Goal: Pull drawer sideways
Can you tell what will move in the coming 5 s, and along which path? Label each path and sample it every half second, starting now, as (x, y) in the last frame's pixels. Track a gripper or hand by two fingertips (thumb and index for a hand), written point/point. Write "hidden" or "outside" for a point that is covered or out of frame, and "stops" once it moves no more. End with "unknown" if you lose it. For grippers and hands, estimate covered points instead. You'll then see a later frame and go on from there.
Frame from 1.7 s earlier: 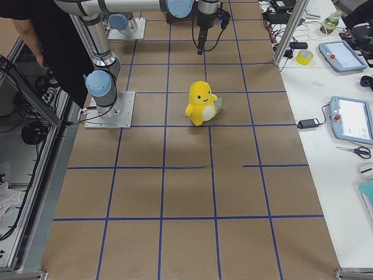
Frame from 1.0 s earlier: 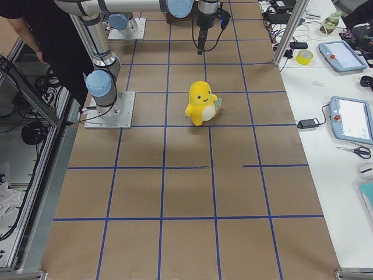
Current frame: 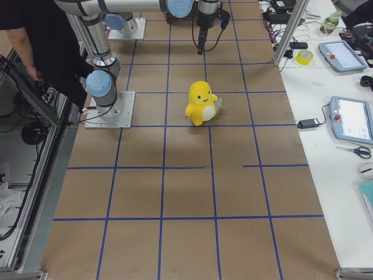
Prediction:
human hand on the left: (43, 79)/(40, 82) (52, 69)/(49, 71) (61, 59)/(58, 61) (66, 57)/(63, 59) (66, 64)/(63, 66) (65, 77)/(61, 80) (62, 83)/(58, 86) (58, 85)/(55, 88) (56, 86)/(52, 89) (59, 83)/(56, 85) (63, 79)/(59, 82)
robot's left gripper: outside outside/(206, 5) outside/(201, 11) outside/(198, 10) outside/(194, 7) outside/(194, 3) outside/(194, 3) outside/(193, 1) stops

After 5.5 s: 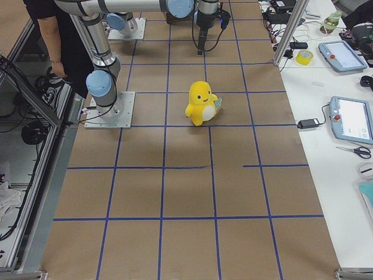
human hand on the left: (66, 75)/(62, 78) (65, 66)/(62, 68) (65, 56)/(62, 58) (65, 61)/(62, 64) (54, 76)/(52, 79) (38, 94)/(36, 97) (22, 111)/(20, 116) outside outside outside outside
human hand on the right: outside outside outside outside outside outside (69, 108)/(74, 111) (62, 130)/(67, 133) (49, 168)/(55, 172) (37, 206)/(43, 211) (26, 232)/(32, 235)
robot's left gripper: outside outside outside outside outside/(195, 1) outside/(197, 2) (198, 2)/(198, 5) (198, 3)/(198, 6) stops

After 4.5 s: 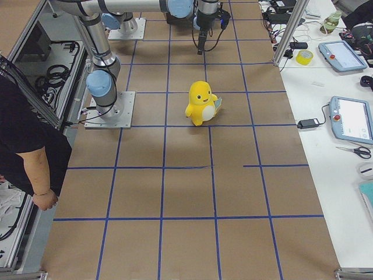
human hand on the left: outside outside outside outside outside outside outside (58, 41)/(61, 46) (66, 48)/(67, 53) (73, 55)/(72, 60) (79, 60)/(76, 65)
human hand on the right: (37, 205)/(44, 210) (26, 232)/(33, 234) (14, 258)/(21, 258) (2, 275)/(10, 274) outside outside outside outside outside outside outside
robot's left gripper: (199, 4)/(199, 7) (199, 5)/(199, 8) (199, 5)/(198, 8) (199, 1)/(198, 10) (201, 0)/(200, 10) (205, 1)/(203, 11) outside outside stops

